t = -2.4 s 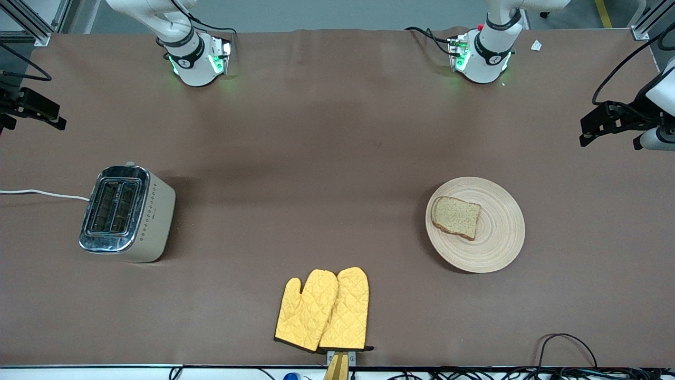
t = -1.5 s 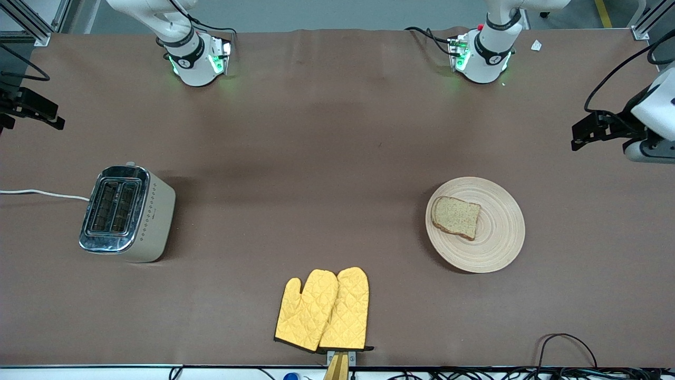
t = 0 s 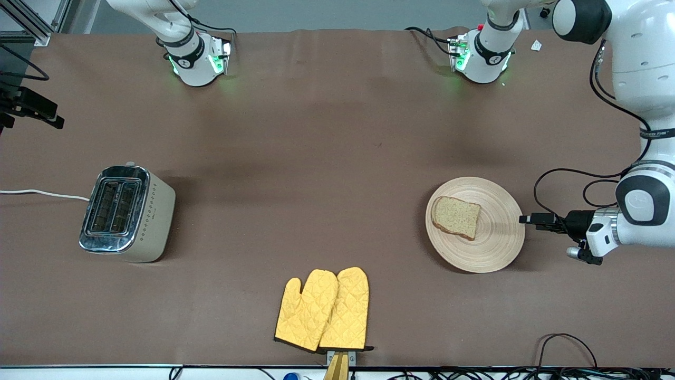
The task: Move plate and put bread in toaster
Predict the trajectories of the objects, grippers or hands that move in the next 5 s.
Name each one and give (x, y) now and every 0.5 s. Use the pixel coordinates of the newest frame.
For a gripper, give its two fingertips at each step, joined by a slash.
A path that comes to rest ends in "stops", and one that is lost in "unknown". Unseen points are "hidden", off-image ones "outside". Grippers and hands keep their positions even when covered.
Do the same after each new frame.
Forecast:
round wooden plate: (475, 224) (475, 224) (475, 224) (465, 220) (422, 214) (360, 220) (298, 226) (279, 222) (267, 220) stops
slice of bread: (456, 216) (456, 216) (456, 216) (447, 211) (408, 202) (345, 209) (283, 219) (263, 216) (252, 214) stops
robot's left gripper: (520, 220)/(535, 226) (506, 224)/(518, 231) (504, 225)/(511, 230) (503, 226)/(505, 229) (455, 226)/(456, 227) (396, 231)/(398, 232) (331, 229)/(333, 230) (305, 221)/(307, 221) (299, 219)/(302, 220) (303, 226)/(315, 231) (349, 240)/(369, 249)
robot's right gripper: (15, 124)/(61, 125) (15, 124)/(61, 125) (13, 123)/(60, 125) (14, 123)/(60, 125) (13, 123)/(60, 125) (8, 123)/(54, 125) (4, 123)/(50, 125) (2, 123)/(48, 125) (2, 123)/(48, 125) (11, 126)/(56, 127) (60, 157)/(98, 158)

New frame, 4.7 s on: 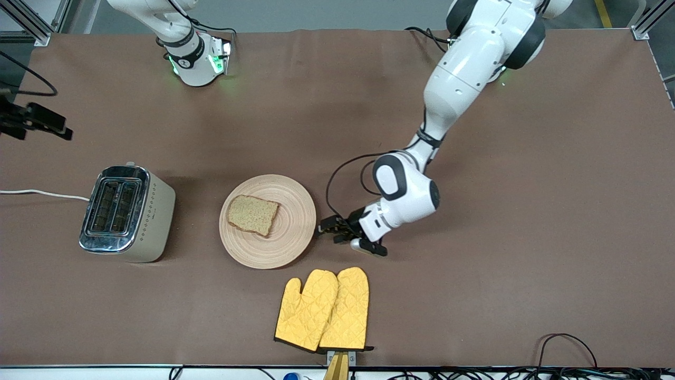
robot's left gripper: (314, 233)/(331, 240) (375, 243)/(397, 253) (450, 234)/(479, 250) (514, 201)/(554, 217) (553, 167)/(598, 171) (575, 157)/(620, 160) (578, 159)/(624, 161) (569, 154)/(617, 159) (572, 150)/(620, 154) (585, 153)/(633, 155) (583, 152)/(632, 154)
robot's right gripper: (27, 136)/(70, 136) (75, 164)/(111, 165) (137, 173)/(171, 177) (193, 189)/(223, 194) (203, 203)/(231, 208) (212, 204)/(235, 211) (221, 205)/(238, 210) (225, 206)/(237, 210) (226, 206)/(237, 210) (228, 207)/(233, 209) (230, 208)/(231, 209)

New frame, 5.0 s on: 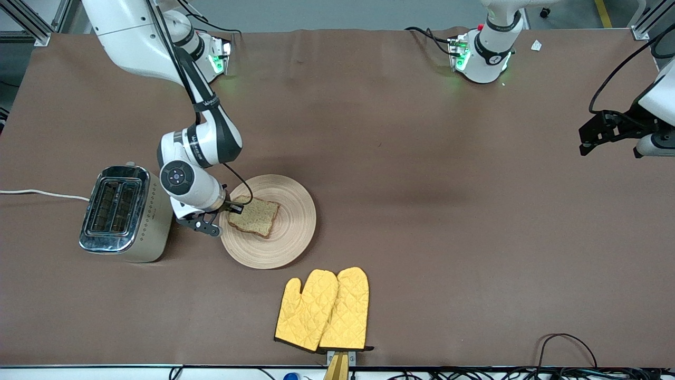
slice of bread: (253, 215) (250, 215) (238, 207) (207, 188) hidden hidden hidden (93, 197) (96, 199) (101, 200) (106, 202)
robot's left gripper: (583, 152)/(632, 154) (572, 148)/(618, 150) stops
robot's right gripper: (230, 208)/(231, 209) (227, 208)/(227, 208) (221, 200)/(221, 201) (191, 179)/(192, 180) (142, 171)/(143, 171) (89, 176)/(90, 176) (71, 183)/(72, 183) (70, 195)/(70, 195) (74, 197)/(74, 197) (84, 196)/(84, 196) (94, 199)/(94, 199)

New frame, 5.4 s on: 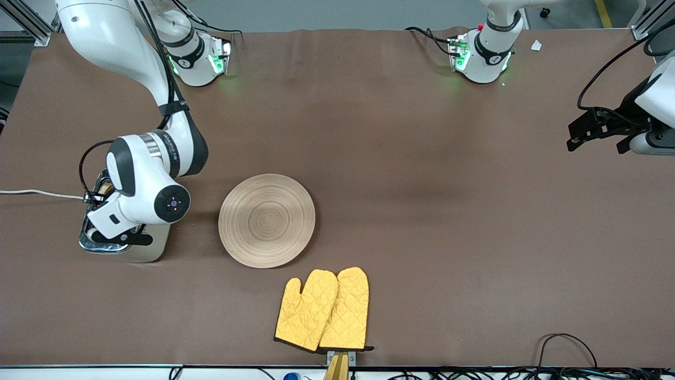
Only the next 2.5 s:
robot's right gripper: (100, 200)/(100, 200) (106, 197)/(127, 200) (115, 185)/(151, 193) (109, 162)/(152, 174) (62, 138)/(107, 148) (30, 131)/(73, 135)

